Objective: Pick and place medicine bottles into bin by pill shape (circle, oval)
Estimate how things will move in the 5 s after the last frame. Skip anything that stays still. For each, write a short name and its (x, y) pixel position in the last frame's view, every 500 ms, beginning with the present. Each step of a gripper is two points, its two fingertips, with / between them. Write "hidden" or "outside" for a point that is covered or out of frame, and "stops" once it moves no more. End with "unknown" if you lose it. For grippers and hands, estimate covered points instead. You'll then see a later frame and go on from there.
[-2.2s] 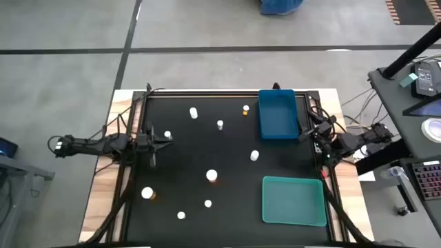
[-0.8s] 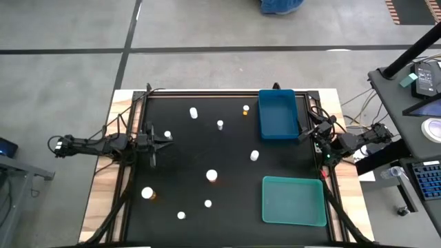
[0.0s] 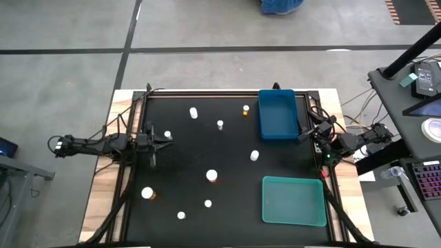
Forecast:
left gripper: (173, 141)/(173, 143) (173, 141)/(173, 143) (173, 141)/(173, 143) (173, 141)/(173, 143) (173, 140)/(173, 142) (171, 137)/(171, 139) (170, 135)/(170, 137) (166, 133)/(166, 135) (175, 134)/(175, 136) (194, 138)/(194, 140) (211, 151)/(210, 154)

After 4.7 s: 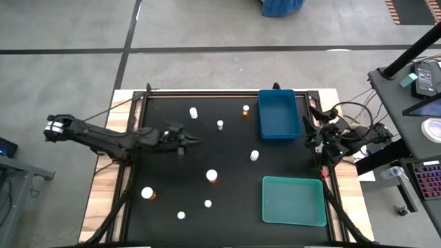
large amber bottle with white cap: (212, 176) (212, 176) (212, 176) (212, 176) (212, 176) hidden hidden hidden (245, 172) (255, 171) (270, 174)
left gripper: (201, 139)/(201, 141) (217, 159)/(216, 162) (213, 170)/(209, 181) (213, 167)/(207, 185) (214, 168)/(208, 186) (214, 171)/(209, 184) (214, 172)/(210, 183) (219, 172)/(216, 181) (240, 170)/(237, 179) (259, 167)/(257, 177) (274, 170)/(272, 180)
right gripper: (309, 106)/(303, 116) (312, 105)/(306, 118) (312, 106)/(307, 118) (312, 106)/(307, 118) (312, 106)/(307, 118) (312, 106)/(307, 118) (312, 106)/(307, 118) (312, 106)/(307, 118) (312, 106)/(307, 118) (310, 109)/(307, 122) (309, 117)/(310, 131)

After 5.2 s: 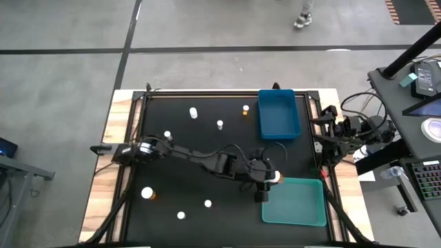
large amber bottle with white cap: (275, 177) (274, 186) (274, 189) (273, 188) (271, 188) (270, 193) stops
left gripper: (279, 173)/(277, 183) (278, 182)/(275, 192) (277, 185)/(275, 195) (276, 183)/(272, 196) (275, 181)/(269, 199) (269, 178)/(264, 197) (247, 172)/(241, 193) (219, 157)/(216, 175) (192, 141)/(191, 158) (189, 139)/(190, 155) (187, 139)/(189, 154)
right gripper: (309, 121)/(311, 135) (309, 121)/(311, 135) (309, 121)/(311, 135) (309, 121)/(311, 135) (309, 121)/(311, 136) (309, 121)/(311, 135) (304, 121)/(306, 135) (288, 126)/(288, 138) (273, 130)/(270, 141) (256, 131)/(250, 142) (246, 137)/(236, 145)

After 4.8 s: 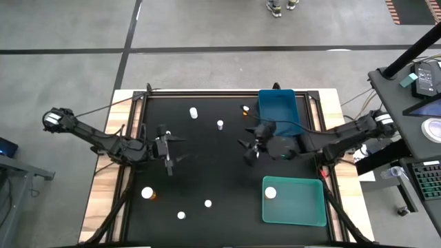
white medicine bottle: (254, 156) (254, 156) (254, 156) (254, 156) hidden hidden (220, 183) (212, 181) (213, 183) (220, 167) (221, 142)
right gripper: (245, 129)/(237, 139) (249, 148)/(235, 154) (256, 155)/(239, 159) (258, 159)/(243, 160) (257, 159)/(247, 157) (245, 165)/(242, 166) (225, 175)/(229, 183) (218, 172)/(224, 181) (219, 174)/(225, 183) (226, 159)/(230, 171) (228, 136)/(229, 148)

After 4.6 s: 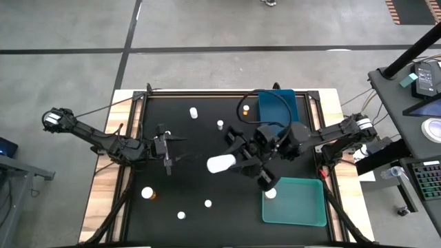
white medicine bottle: (221, 163) (220, 137) (220, 111) hidden (266, 102) (268, 103) (268, 103) (267, 103) (272, 105) hidden hidden
right gripper: (228, 156)/(231, 168) (227, 131)/(228, 143) (227, 106)/(226, 117) (269, 85)/(262, 92) (270, 99)/(263, 104) (271, 101)/(264, 106) (271, 100)/(264, 106) (271, 100)/(264, 105) (276, 102)/(269, 108) (285, 118)/(281, 125) (293, 168)/(298, 174)

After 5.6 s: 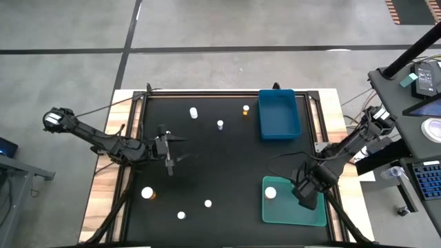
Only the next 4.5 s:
left gripper: (187, 139)/(189, 154) (187, 139)/(189, 154) (187, 139)/(189, 154) (187, 139)/(189, 154) (190, 139)/(192, 155) (203, 135)/(205, 151) (201, 125)/(204, 140) (195, 113)/(199, 126) (192, 106)/(197, 120) (192, 108)/(198, 121)
right gripper: (298, 186)/(305, 192) (294, 185)/(306, 195) (288, 180)/(300, 193) (282, 174)/(294, 191) (264, 153)/(270, 172) (257, 134)/(256, 147) (256, 127)/(254, 138) (256, 123)/(254, 134) stops

